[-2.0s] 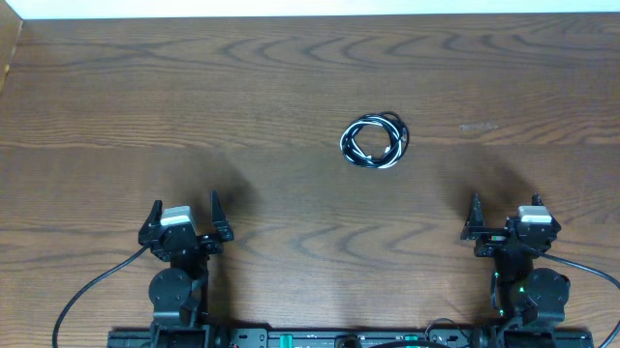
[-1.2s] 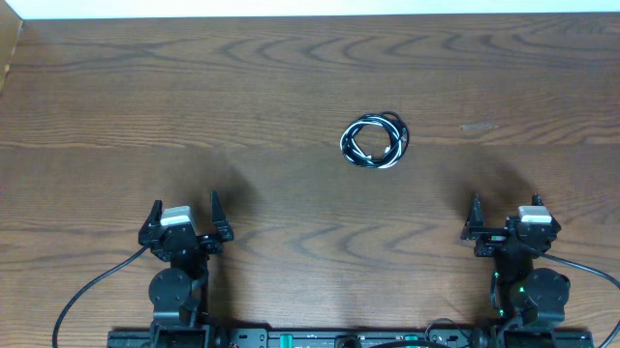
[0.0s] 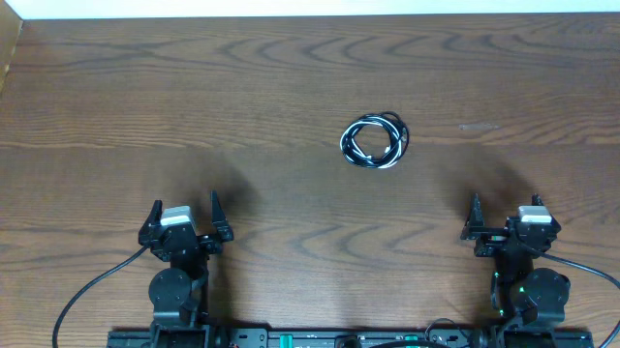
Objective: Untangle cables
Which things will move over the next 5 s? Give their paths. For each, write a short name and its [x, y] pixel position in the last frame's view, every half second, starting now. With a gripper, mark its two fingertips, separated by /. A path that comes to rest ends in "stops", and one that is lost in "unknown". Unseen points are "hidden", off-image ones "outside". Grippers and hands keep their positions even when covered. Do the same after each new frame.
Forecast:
robot's left gripper: [161, 202]/[213, 194] [161, 202]/[213, 194] [161, 202]/[213, 194] [161, 202]/[213, 194] [161, 202]/[213, 194] [162, 201]/[214, 194] [173, 207]/[227, 208] [154, 203]/[214, 203] [159, 201]/[219, 204] [177, 198]/[235, 207] [179, 195]/[234, 199]
robot's right gripper: [474, 194]/[530, 196] [474, 194]/[530, 196] [474, 194]/[530, 196] [474, 194]/[530, 196] [474, 194]/[530, 196] [474, 194]/[530, 196] [474, 194]/[530, 196] [473, 195]/[529, 196] [498, 225]/[566, 219] [515, 220]/[593, 212] [490, 178]/[559, 162]

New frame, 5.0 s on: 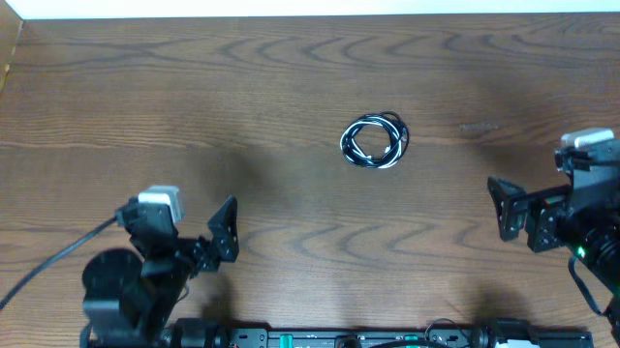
robot's left gripper: [179, 195]/[234, 199] [200, 154]/[245, 159] [249, 123]/[284, 134] [300, 107]/[332, 123] [294, 87]/[332, 103] [285, 86]/[324, 103] [325, 108]/[358, 127] [334, 118]/[366, 135] [339, 125]/[362, 138] [350, 131]/[361, 138] [355, 136]/[356, 136]
robot's right gripper: [490, 178]/[559, 162] [490, 176]/[558, 160] [480, 164]/[542, 153] [469, 158]/[525, 147] [510, 131]/[573, 132] [498, 163]/[556, 169] [477, 165]/[527, 171] [468, 171]/[515, 176] [465, 176]/[511, 181] stops

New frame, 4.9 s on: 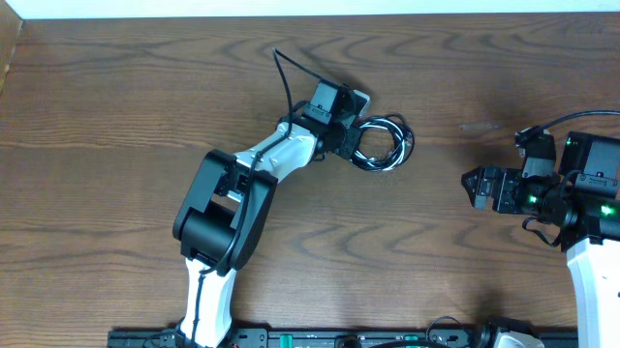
black cable: [382, 142] [374, 126] [373, 121] [389, 134] [402, 143] [405, 147] [408, 148] [411, 150] [415, 150] [417, 146] [420, 141]
white cable: [379, 144] [372, 127] [371, 124] [386, 137] [399, 147] [402, 152] [404, 153] [409, 152] [412, 150] stops
robot's left gripper: [355, 136]/[356, 137] [355, 125]/[357, 126] [352, 106]/[354, 107] [375, 125]/[377, 126] [380, 133]/[382, 134] [389, 142]/[391, 144] [395, 148]/[397, 150] [413, 164]/[415, 166] [421, 161]/[422, 163] [374, 134]/[377, 136] [304, 114]/[326, 122]
robot's right gripper: [464, 178]/[510, 182] [458, 177]/[502, 178] [426, 168]/[458, 157] [417, 146]/[439, 137] [424, 140]/[437, 135] [427, 132]/[447, 125] [427, 125]/[451, 119] [423, 124]/[451, 116] [417, 120]/[417, 120] [426, 124]/[426, 124] [441, 123]/[441, 123]

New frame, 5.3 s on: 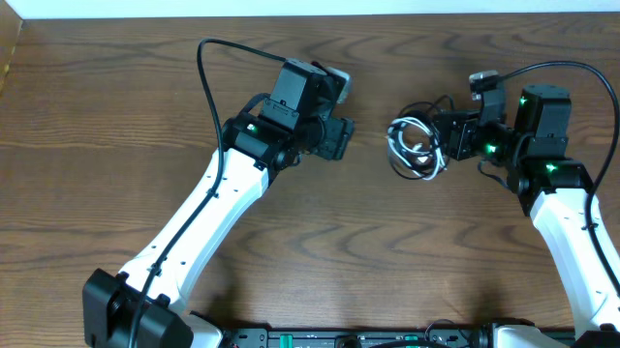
black cable: [421, 138] [424, 135] [423, 139] [420, 142] [420, 147] [414, 141] [410, 135] [411, 140] [414, 152] [410, 154] [384, 143]
white cable: [417, 147] [419, 141] [417, 147] [414, 151] [410, 152] [405, 144] [400, 138] [402, 144] [408, 157] [402, 156] [365, 142]
robot's left gripper: [325, 118]/[355, 132] [357, 122]/[382, 140] [383, 121]/[402, 140] [392, 126]/[397, 131] [387, 141]/[388, 142] [370, 135]/[371, 137] [371, 136]/[372, 137] [376, 143]/[377, 144] [385, 150]/[386, 151] [377, 150]/[378, 152] [333, 135]/[334, 135]
robot's right gripper: [433, 117]/[433, 117] [429, 114]/[429, 114] [428, 122]/[428, 122] [427, 125]/[427, 125] [436, 129]/[436, 129] [431, 141]/[472, 139] [404, 155]/[426, 143] [408, 134]/[438, 118] [420, 125]/[420, 125] [432, 124]/[432, 124] [494, 132]/[494, 132]

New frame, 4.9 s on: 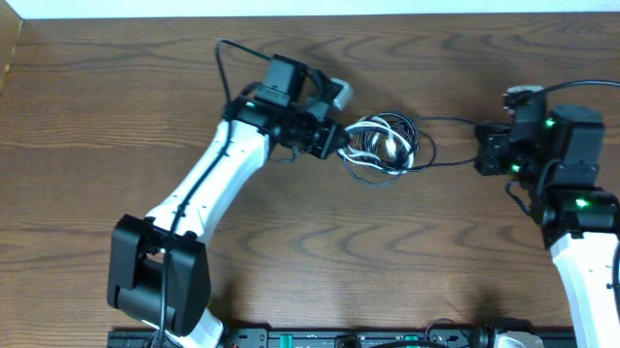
black cable: [399, 146] [319, 122] [296, 113] [353, 132] [381, 129] [383, 121] [403, 139] [433, 171] [432, 170] [432, 175] [433, 177]
white cable: [379, 146] [307, 120] [290, 112] [349, 128] [381, 123] [383, 118] [397, 137] [419, 168] [422, 168] [419, 172] [420, 174]
robot's left gripper: [342, 138]/[344, 138] [269, 115]/[271, 115] [275, 103]/[277, 104] [352, 112]/[354, 114] [374, 93]/[376, 95] [376, 90]/[378, 92] [373, 90]/[376, 92] [275, 81]/[284, 81] [295, 103]/[316, 104] [356, 131]/[376, 137] [387, 154]/[407, 162]
robot's right gripper: [484, 129]/[484, 129] [528, 140]/[528, 140] [489, 136]/[520, 144] [465, 141]/[489, 143] [429, 149]/[455, 150] [413, 142]/[442, 146] [410, 146]/[410, 146] [485, 159]/[485, 159] [455, 146]/[455, 146] [456, 149]/[456, 149] [458, 152]/[458, 152]

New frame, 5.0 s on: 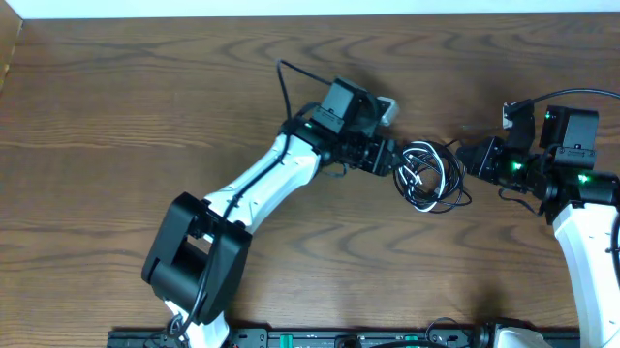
black cable: [433, 177] [433, 177] [433, 178] [433, 178] [420, 173] [407, 170] [419, 179] [390, 188] [356, 196] stops
white cable: [420, 174] [421, 175] [422, 175] [423, 176] [407, 168] [366, 156] [340, 159] [319, 165] [302, 172] [311, 174] [313, 175]
robot's left gripper: [387, 154]/[407, 162] [395, 160]/[417, 167] [393, 163]/[417, 165] [417, 172]/[423, 173] [393, 168]/[394, 168] [261, 91]/[262, 91] [164, 98]/[165, 97] [169, 104]/[171, 103] [215, 106]/[217, 105] [249, 108]/[251, 108] [249, 109]/[251, 109]
robot's right gripper: [458, 152]/[458, 152] [458, 154]/[458, 154] [458, 157]/[458, 157] [458, 157]/[458, 157] [460, 164]/[460, 164] [487, 174]/[487, 174] [535, 185]/[535, 185] [498, 163]/[541, 189] [422, 154]/[458, 158] [370, 172]/[383, 173] [354, 181]/[364, 182]

